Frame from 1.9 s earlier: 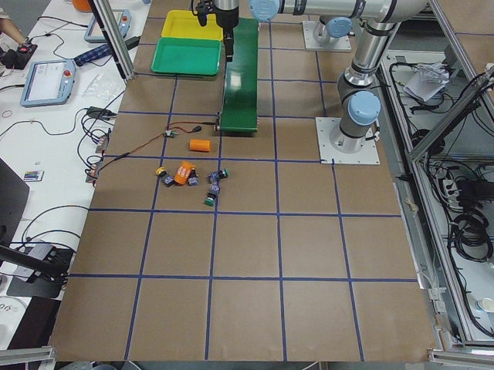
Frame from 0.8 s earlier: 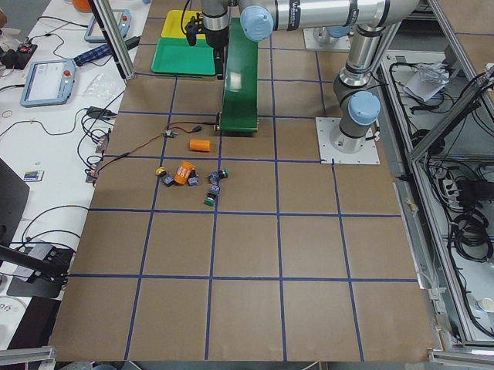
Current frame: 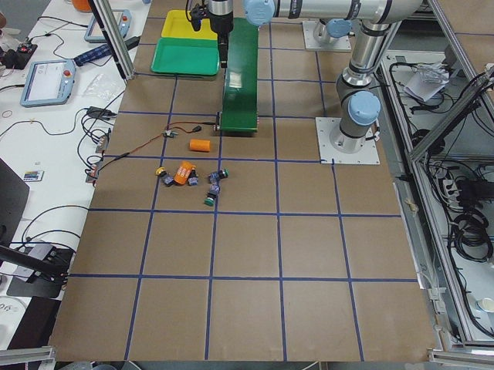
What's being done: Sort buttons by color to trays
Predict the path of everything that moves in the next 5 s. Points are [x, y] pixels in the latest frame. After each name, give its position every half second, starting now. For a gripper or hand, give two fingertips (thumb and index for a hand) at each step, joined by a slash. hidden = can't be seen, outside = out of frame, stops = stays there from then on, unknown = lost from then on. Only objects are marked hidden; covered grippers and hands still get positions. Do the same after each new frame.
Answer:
plain orange cylinder: [200, 145] [200, 145] [200, 145] [200, 145] [200, 145] [200, 145] [199, 141] [200, 132] [210, 111] [227, 101] [234, 100]
human hand: [15, 32]/[21, 31] [15, 32]/[21, 31] [15, 32]/[21, 31] [15, 32]/[21, 31] [15, 32]/[21, 31] [16, 33]/[21, 32] [19, 39]/[24, 39] [22, 44]/[27, 45] stops
robot's left gripper: [224, 68]/[224, 53] [224, 68]/[224, 53] [225, 68]/[224, 53] [206, 92]/[208, 76] [186, 130]/[189, 114] [190, 148]/[193, 132] [199, 151]/[201, 140] [194, 141]/[196, 132] [206, 109]/[213, 102] [223, 102]/[233, 98] [230, 105]/[240, 102]

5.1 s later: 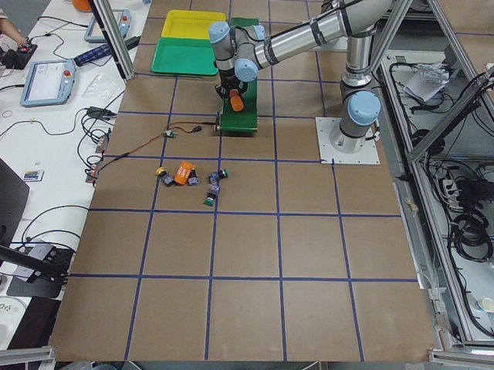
plain orange cylinder: [235, 100] [239, 97] [242, 94] [242, 91] [242, 88] [242, 85] [242, 83] [242, 81] hidden hidden hidden
orange cylinder with white print: [184, 172] [184, 172] [184, 172] [184, 172] [184, 172] [184, 172] [182, 172] [184, 166] [195, 142] [211, 120] [230, 105]
robot's left gripper: [231, 104]/[241, 101] [229, 97]/[242, 93] [219, 97]/[234, 90] [199, 136]/[208, 120] [187, 158]/[182, 141] [182, 166]/[172, 151] [186, 177]/[176, 162] [187, 177]/[180, 166] [193, 159]/[187, 151] [221, 118]/[212, 114] [239, 103]/[229, 103]

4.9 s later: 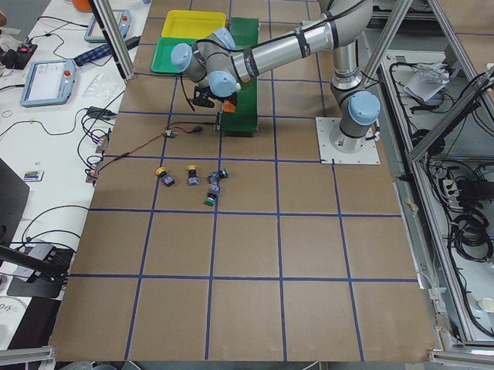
plain orange cylinder: hidden hidden hidden hidden hidden [242, 59] [242, 58] [242, 55] [242, 53] [242, 50] [242, 48]
orange cylinder with white print: [229, 104] [232, 108] [235, 110] [238, 106] [238, 102] [239, 99] [239, 96] hidden hidden hidden hidden
green push button: [218, 175] [218, 175] [218, 175] [218, 175] [218, 175] [218, 175] [218, 175] [219, 161] [219, 142] [221, 127] [228, 119]
robot's left gripper: [236, 104]/[227, 103] [241, 108]/[232, 108] [240, 113]/[229, 112] [236, 115]/[221, 110] [226, 154]/[216, 140] [217, 176]/[212, 158] [218, 183]/[214, 166] [218, 178]/[217, 172] [218, 161]/[217, 155] [222, 127]/[221, 121] [230, 115]/[230, 109]

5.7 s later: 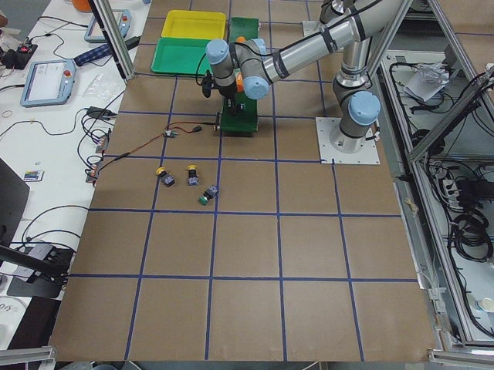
plain orange cylinder: [242, 45] [243, 42] [243, 40] [243, 38] [243, 36] [243, 34] [243, 32] [243, 30] [243, 28] stops
orange cylinder with white print: [240, 82] [240, 79] [240, 76] [240, 73] [241, 71] [241, 68] [241, 66] [241, 63] [241, 61] [242, 59] hidden
green push button: [236, 107] hidden hidden hidden hidden [236, 93] [237, 90] [237, 87] [237, 85] [237, 83] hidden
green push button: [208, 194] [208, 194] [208, 194] [208, 194] [208, 194] [209, 195] [209, 196] [209, 194] [210, 183] [211, 171] [222, 147]
robot's left gripper: [234, 115]/[233, 103] [218, 129]/[215, 113] [212, 159]/[207, 141] [207, 185]/[199, 167] [209, 197]/[200, 179] [211, 198]/[201, 180] [214, 199]/[203, 183] [216, 202]/[204, 186] [213, 200]/[206, 191] [215, 180]/[211, 173] [229, 133]/[229, 126]

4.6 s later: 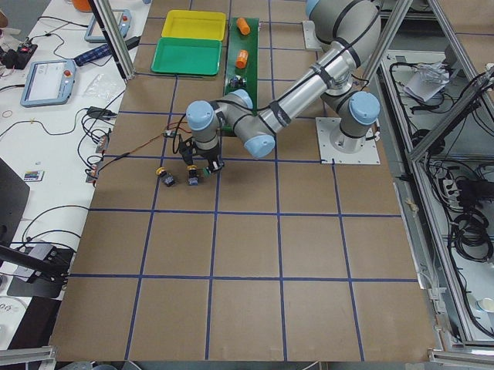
plain orange cylinder: [242, 25] [242, 24] [242, 22] [242, 20] [242, 18] [242, 16] [242, 15] [241, 13] [238, 13] stops
orange cylinder with white print: [242, 59] hidden hidden hidden hidden hidden hidden [242, 43] [242, 41] [242, 39] [243, 37]
green push button: [237, 82] hidden hidden hidden [238, 72] [238, 70] [238, 68] [239, 66] [239, 63] [239, 62] hidden
green push button: [211, 169] [225, 141] [239, 113] [240, 108] [239, 107] [239, 105] [239, 103] [239, 100] [239, 97] [239, 95] [239, 92]
yellow push button: [192, 175] [192, 175] [192, 175] [192, 175] [192, 175] [192, 175] [192, 175] [192, 175] [192, 175] [197, 166] [211, 139]
robot's left gripper: [216, 171]/[213, 163] [233, 125]/[234, 118] [241, 113]/[243, 107] [237, 116]/[240, 107] [224, 116]/[230, 101] [197, 146]/[212, 131] [185, 178]/[202, 164] [187, 185]/[203, 171] [186, 181]/[201, 169] [192, 175]/[199, 169] [207, 146]/[209, 138]

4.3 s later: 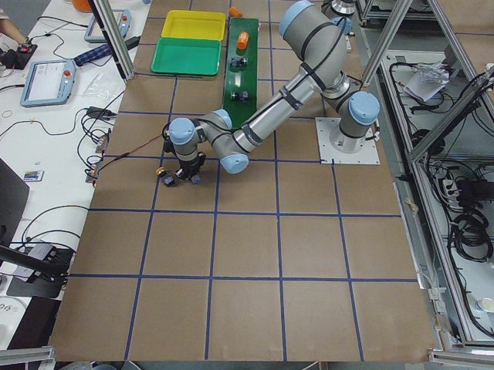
orange cylinder with white print: [242, 40] [243, 38] [243, 35] [243, 33] [243, 31] [243, 29] [244, 27] [244, 26] [244, 23] [243, 21] [244, 19]
green push button: [239, 62] hidden hidden hidden hidden hidden hidden [239, 46] [229, 41] [218, 35] hidden
green push button: [239, 96] [239, 93] [239, 90] hidden hidden [240, 82] [240, 80] [240, 77] [240, 75] [240, 72] hidden
yellow push button: [192, 175] [206, 148] [221, 123] [234, 113] [241, 107] [241, 105] [241, 102] [241, 100] [241, 97] [241, 94] [241, 91]
yellow push button: [165, 177] [165, 177] [165, 177] [165, 177] [165, 177] [165, 177] [165, 177] [165, 177] [166, 176] [168, 173] [188, 145]
robot's left gripper: [190, 178]/[198, 172] [201, 159]/[205, 151] [224, 128]/[224, 120] [239, 112]/[238, 106] [242, 117]/[239, 107] [221, 122]/[218, 106] [183, 152]/[190, 136] [165, 180]/[179, 165] [161, 183]/[176, 168] [167, 180]/[175, 170] [184, 153]/[187, 146]
robot's right gripper: outside [248, 4]/outside [240, 11]/[243, 1] [237, 23]/[240, 12] [235, 38]/[237, 27] [238, 47]/[239, 36] [240, 52]/[241, 42] [240, 50]/[241, 46] [236, 44]/[236, 41] [217, 40]/[218, 37] [200, 46]/[201, 42]

